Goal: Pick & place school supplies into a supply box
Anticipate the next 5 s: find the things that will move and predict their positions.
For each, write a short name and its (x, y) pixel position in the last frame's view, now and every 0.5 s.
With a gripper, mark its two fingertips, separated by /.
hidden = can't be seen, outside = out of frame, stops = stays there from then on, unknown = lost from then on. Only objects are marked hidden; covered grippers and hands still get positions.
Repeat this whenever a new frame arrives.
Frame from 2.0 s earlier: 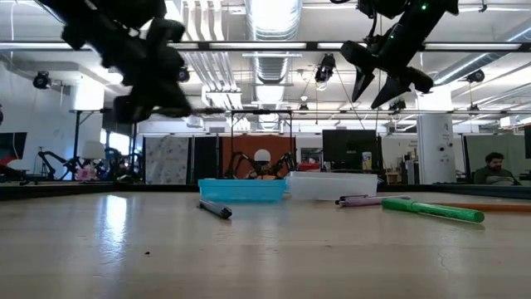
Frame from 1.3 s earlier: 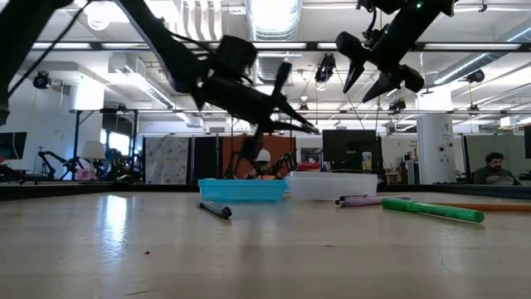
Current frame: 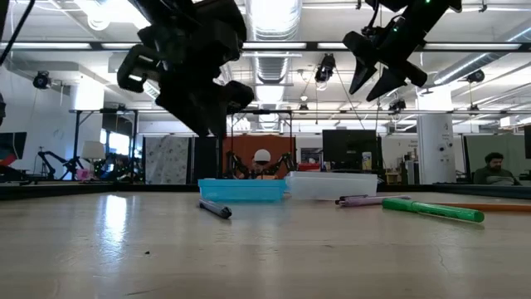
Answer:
gray pen: (215, 208) (220, 208) (228, 207) (231, 160) (270, 157) (310, 154) hidden hidden hidden hidden hidden
robot's left gripper: (220, 138)/(206, 136) (221, 188)/(205, 188) (215, 216)/(211, 217) (217, 165)/(216, 164) (295, 102)/(296, 102) (307, 153)/(310, 150) (315, 135)/(319, 126) (239, 115)/(242, 109) (201, 119)/(205, 114) (181, 132)/(184, 127) (181, 131)/(184, 126)
robot's right gripper: (351, 94)/(366, 100) (353, 97)/(368, 103) (356, 99)/(371, 105) (356, 98)/(371, 105) (355, 96)/(373, 103) (356, 95)/(374, 102) (356, 99)/(372, 106) (401, 110)/(403, 120) (459, 169)/(447, 170) (447, 207)/(442, 203) (433, 215)/(431, 213)

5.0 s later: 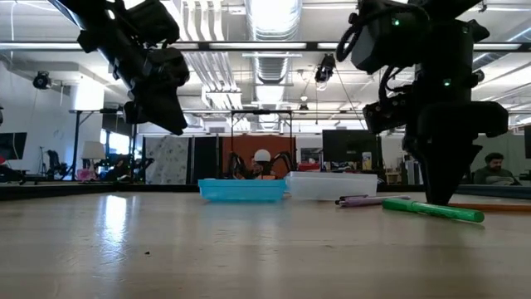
orange pencil: (485, 207) (414, 201) (312, 202) (297, 207) (297, 207) (297, 207) (297, 207) (297, 207) (297, 207) (297, 198) (296, 192)
green pen: (432, 210) (423, 207) (415, 209) stops
robot's left gripper: (181, 131)/(184, 126) (188, 126)/(192, 121) (188, 126)/(192, 121) (185, 126)/(188, 121) (192, 109)/(194, 102) (209, 140)/(209, 140) (228, 184)/(228, 184) (218, 198)/(218, 198) (217, 198)/(217, 198) (215, 205)/(215, 205) (215, 206)/(215, 206)
robot's right gripper: (433, 215)/(431, 213) (357, 189)/(357, 190) (266, 194)/(266, 194) (254, 182)/(253, 185) (314, 158)/(318, 163) (398, 156)/(398, 156) (393, 159)/(393, 159) (392, 159)/(393, 160) (390, 160)/(390, 160) (389, 160)/(390, 160) (395, 157)/(395, 157)

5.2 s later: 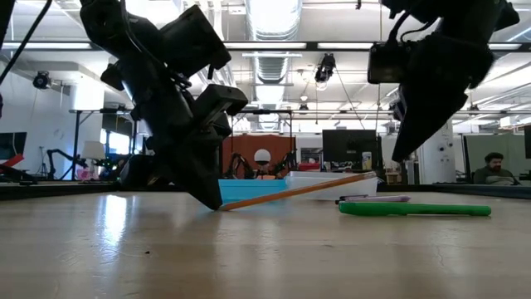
orange pencil: (296, 192) (299, 195) (300, 196) (300, 196) (300, 195) (304, 115) (344, 155) (327, 169) hidden hidden hidden
robot's left gripper: (216, 206)/(216, 206) (214, 209)/(214, 209) (214, 210)/(214, 210) (215, 209)/(215, 209) (216, 204)/(216, 204) (230, 104)/(230, 104) (220, 68)/(220, 68) (219, 74)/(219, 74) (217, 79)/(217, 79) stops
robot's right gripper: (397, 158)/(396, 160) (392, 183)/(382, 183) (383, 204)/(373, 202) (369, 198)/(364, 197) (373, 198)/(373, 198) (357, 127)/(357, 127) (362, 161)/(362, 161) (348, 174)/(352, 175) (348, 149)/(359, 154) (450, 153)/(418, 154) (428, 218)/(404, 211)

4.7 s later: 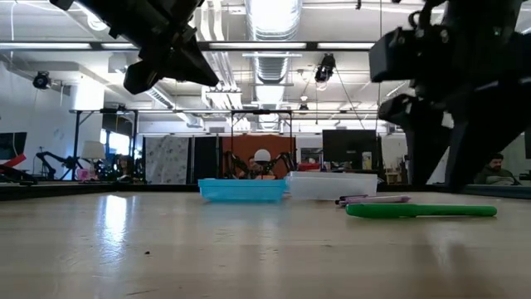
green pen: (421, 211) (422, 208) (412, 186) (355, 146) (353, 178) (353, 178) (353, 178) hidden hidden hidden hidden
robot's left gripper: (216, 81)/(216, 81) (214, 84)/(214, 84) (213, 84)/(213, 84) (214, 84)/(214, 84) (214, 84)/(214, 84) (214, 85)/(214, 85) (213, 87)/(213, 87) (210, 91)/(210, 91) (209, 94)/(209, 94) (206, 100)/(206, 100) (206, 101)/(206, 101)
robot's right gripper: (445, 190)/(416, 185) (430, 234)/(414, 227) (387, 156)/(387, 156) (341, 146)/(345, 149) (358, 130)/(361, 135) (379, 147)/(378, 150) (366, 171)/(366, 172) (359, 173)/(360, 173) (426, 172)/(420, 173) (411, 186)/(396, 182) (414, 205)/(401, 201)

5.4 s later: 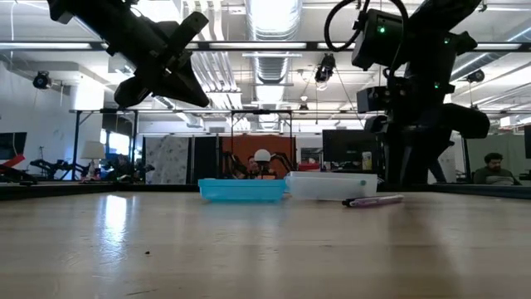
purple pen: (376, 201) (380, 202) (397, 193) (439, 165) (352, 126) hidden hidden hidden hidden hidden hidden
black pen: (370, 200) (370, 200) (370, 200) (372, 200) (372, 200) (372, 200) (372, 200) (375, 201) (365, 163) (347, 105) hidden
robot's left gripper: (206, 102)/(206, 102) (206, 104)/(206, 104) (205, 105)/(205, 105) (205, 105)/(205, 105) (205, 104)/(205, 104) (207, 104)/(207, 104) (206, 104)/(206, 104) (207, 104)/(207, 104) (207, 104)/(207, 104) (207, 104)/(207, 104) (200, 111)/(200, 111)
robot's right gripper: (403, 186)/(392, 183) (406, 205)/(394, 201) (418, 212)/(414, 211) (469, 174)/(467, 174) (340, 118)/(341, 119) (322, 144)/(333, 154) (412, 164)/(403, 165) (411, 212)/(403, 208) (422, 206)/(422, 206) (353, 123)/(353, 124) (330, 160)/(341, 168)

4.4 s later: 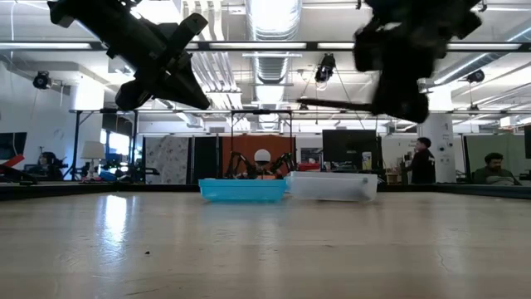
translucent supply box: (332, 186) (332, 186) (332, 186) (332, 186) (332, 186) (347, 187) (361, 188) (349, 187) (332, 187) (321, 188) (317, 188)
blue box lid: (242, 190) (242, 190) (242, 190) (242, 190) (242, 190) (259, 185) (281, 164) (285, 149) (282, 140) (277, 138) (282, 145)
robot's left gripper: (207, 104)/(207, 104) (205, 106)/(205, 106) (160, 154)/(160, 154) (167, 190)/(167, 190) (194, 203)/(194, 203) (221, 185)/(222, 185) (249, 150)/(249, 150) (277, 107)/(277, 107) (290, 104)/(290, 104) (296, 93)/(296, 93) (314, 78)/(314, 78)
robot's right gripper: (374, 115)/(374, 116) (331, 161)/(340, 168) (383, 144)/(392, 148) (376, 167)/(376, 167) (372, 175)/(372, 175) (390, 184)/(390, 184) (398, 190)/(398, 190) (380, 185)/(380, 185) (373, 183)/(373, 183) (359, 176)/(359, 176) (364, 181)/(364, 181)

